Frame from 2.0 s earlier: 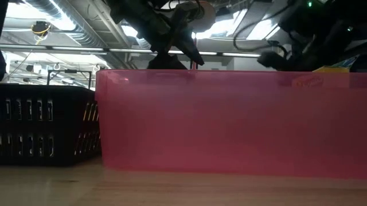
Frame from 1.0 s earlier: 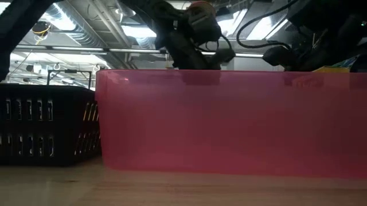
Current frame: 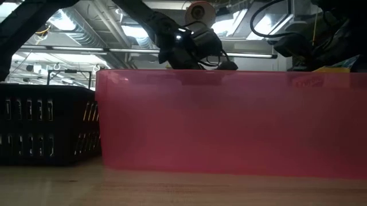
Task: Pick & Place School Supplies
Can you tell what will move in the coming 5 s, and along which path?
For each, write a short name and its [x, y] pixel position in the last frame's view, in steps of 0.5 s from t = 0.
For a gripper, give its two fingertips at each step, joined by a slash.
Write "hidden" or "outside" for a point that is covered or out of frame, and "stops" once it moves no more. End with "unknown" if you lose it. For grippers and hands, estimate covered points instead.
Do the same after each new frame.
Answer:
robot's left gripper: [224, 121]/[224, 121] [215, 130]/[215, 130] [204, 136]/[204, 136] [205, 136]/[205, 136] [204, 136]/[204, 136] [204, 136]/[204, 136] [202, 137]/[202, 137] [201, 136]/[201, 136] [191, 102]/[195, 101] [177, 49]/[184, 45] [178, 34]/[186, 28]
robot's right gripper: [289, 105]/[293, 107] [286, 102]/[289, 104] [279, 96]/[282, 98] [246, 76]/[252, 84] [233, 71]/[240, 80] [223, 76]/[230, 84] [217, 82]/[225, 90] [224, 89]/[225, 90] [219, 74]/[219, 74] [237, 44]/[237, 44] [251, 22]/[251, 22]

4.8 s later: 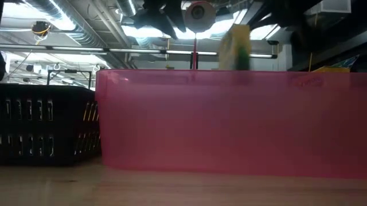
yellow Crayola crayon box: [235, 53] [259, 47] [275, 55] [286, 72] [295, 82] [298, 86] hidden hidden hidden hidden hidden
robot's left gripper: [177, 38]/[185, 33] [179, 31]/[186, 25] [179, 31]/[186, 24] [179, 30]/[186, 23] [179, 30]/[186, 23] [181, 29]/[188, 22] [178, 30]/[185, 23] [155, 51]/[162, 45] [164, 56]/[171, 50] stops
robot's right gripper: [244, 25]/[244, 25] [258, 15]/[258, 15] [273, 16]/[273, 16] [291, 36]/[291, 36] [299, 48]/[300, 49] [299, 49]/[302, 51] [293, 50]/[298, 55] [273, 25]/[277, 31] [265, 46]/[268, 49] [271, 71]/[274, 72] [270, 107]/[273, 108]

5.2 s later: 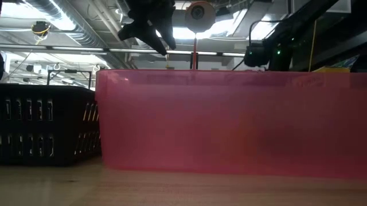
robot's left gripper: [165, 55]/[173, 49] [163, 56]/[171, 51] [163, 56]/[171, 51] [163, 54]/[171, 48] [161, 44]/[169, 38] [158, 38]/[166, 32] stops
robot's right gripper: [266, 115]/[269, 115] [255, 124]/[258, 125] [219, 98]/[221, 100] [259, 110]/[261, 111] [258, 127]/[261, 127] [246, 126]/[249, 126] [238, 113]/[240, 114] [242, 123]/[245, 125] [236, 120]/[239, 122] [240, 123]/[242, 124] [235, 119]/[238, 121]

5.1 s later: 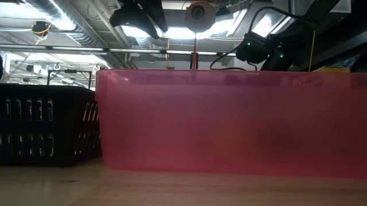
robot's left gripper: [158, 39]/[165, 32] [158, 40]/[165, 34] [159, 41]/[166, 35] [159, 41]/[166, 35] [159, 43]/[166, 37] [169, 46]/[176, 40] [202, 74]/[213, 67] [218, 86]/[232, 79] [222, 95]/[235, 88] [225, 97]/[237, 91] [232, 93]/[232, 93]
robot's right gripper: [236, 119]/[238, 121] [237, 120]/[239, 122] [237, 125]/[240, 127] [251, 133]/[254, 134] [257, 130]/[260, 131] [267, 99]/[270, 100] [276, 76]/[279, 78] [279, 71]/[281, 73] stops

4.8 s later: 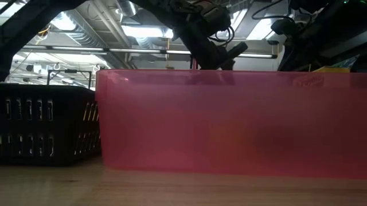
yellow Crayola crayon box: hidden hidden [240, 76] [223, 54] [214, 57] [221, 80] hidden hidden hidden hidden hidden
robot's left gripper: [230, 94]/[236, 91] [231, 93]/[231, 93] [230, 50]/[230, 50] [208, 19]/[208, 19] [205, 17]/[205, 17] [222, 23]/[223, 22] [228, 28]/[240, 6] [192, 56]/[204, 46] [136, 66]/[145, 66] [115, 110]/[127, 110] [129, 121]/[139, 120]
robot's right gripper: [278, 70]/[281, 72] [277, 66]/[279, 68] [278, 61]/[280, 63] [273, 54]/[275, 57] [267, 51]/[270, 54] [266, 49]/[268, 52] [267, 49]/[269, 52] [266, 47]/[268, 50] [254, 43]/[256, 46] [248, 33]/[250, 37] [248, 31]/[250, 35]

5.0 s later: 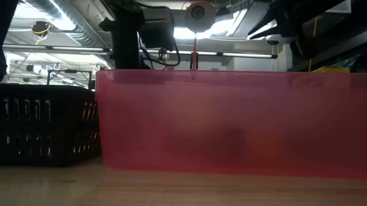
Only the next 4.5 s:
pink eraser: hidden hidden hidden hidden hidden hidden [85, 49] [85, 69] hidden hidden
robot's left gripper: [129, 121]/[139, 120] [129, 126]/[140, 125] [127, 126]/[140, 126] [124, 132]/[138, 132] [126, 136]/[133, 137] [114, 106]/[117, 106] [85, 57]/[86, 55] [84, 78]/[83, 76] [96, 87]/[98, 79] [89, 94]/[108, 94]
robot's right gripper: [248, 31]/[250, 35] [249, 30]/[250, 34] [249, 30]/[251, 33] [249, 29]/[251, 33] [248, 26]/[250, 29] [247, 25]/[249, 28] [246, 26]/[247, 30] [244, 23]/[246, 27] [244, 23]/[246, 27] [242, 21]/[244, 25]

